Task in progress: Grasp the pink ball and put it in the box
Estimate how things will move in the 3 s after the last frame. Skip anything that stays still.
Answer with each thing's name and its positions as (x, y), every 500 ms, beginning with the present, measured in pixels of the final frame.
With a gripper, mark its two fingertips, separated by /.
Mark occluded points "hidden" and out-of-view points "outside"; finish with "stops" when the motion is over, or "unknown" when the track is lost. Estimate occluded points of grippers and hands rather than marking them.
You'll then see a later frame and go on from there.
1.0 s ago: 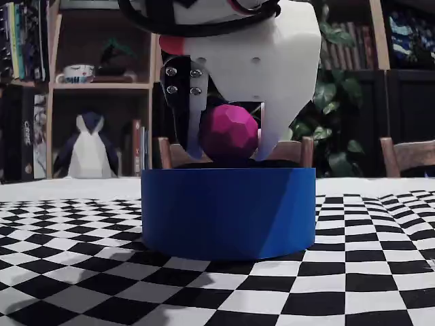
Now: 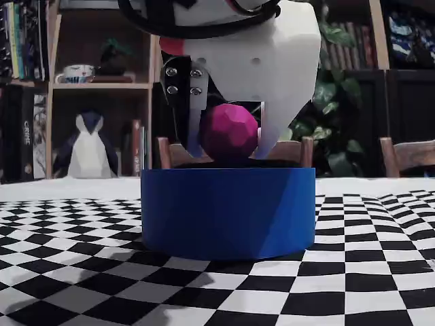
white robot gripper: (195, 156)/(259, 158) (156, 146)/(258, 156) (201, 79)/(252, 90) (246, 12)/(246, 24) (249, 98)/(250, 119) (250, 144)/(250, 167) (249, 173)/(249, 196)

